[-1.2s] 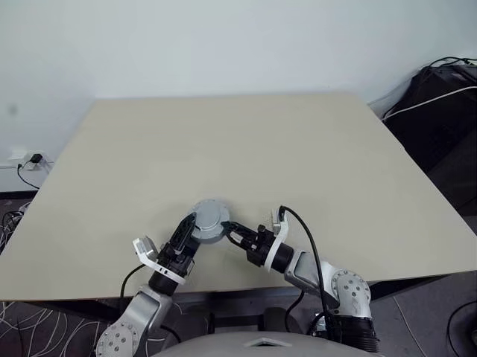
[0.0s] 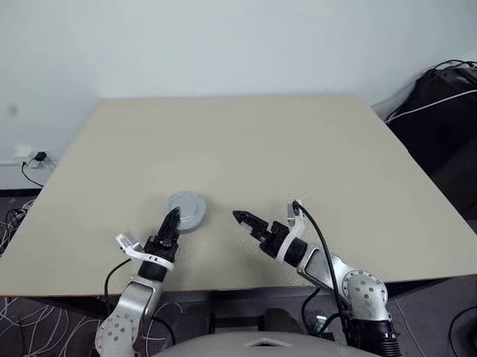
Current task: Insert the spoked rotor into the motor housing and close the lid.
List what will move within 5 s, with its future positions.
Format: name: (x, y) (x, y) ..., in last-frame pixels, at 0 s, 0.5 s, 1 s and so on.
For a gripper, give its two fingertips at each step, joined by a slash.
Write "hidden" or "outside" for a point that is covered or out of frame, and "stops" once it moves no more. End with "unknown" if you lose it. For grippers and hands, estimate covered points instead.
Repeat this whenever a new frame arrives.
gray round motor housing with lid: (186, 211) (157, 192) (165, 179) (166, 185) (166, 188) stops
left gripper: (178, 208)/(180, 219) (153, 186)/(155, 198) (162, 171)/(163, 184) (169, 170)/(168, 189) (169, 206)/(185, 214) (171, 222)/(198, 229) (168, 214)/(199, 222) (169, 210)/(201, 218) (169, 210)/(201, 218) (171, 212)/(198, 217) (182, 217)/(184, 217)
right gripper: (233, 212)/(236, 217) (241, 219)/(267, 207) (241, 225)/(267, 210) (241, 225)/(266, 210) (242, 226)/(267, 213) (252, 226)/(279, 214) (260, 226)/(289, 216) (261, 225)/(290, 216) (262, 225)/(291, 215) (265, 224)/(290, 216) (277, 222)/(280, 222)

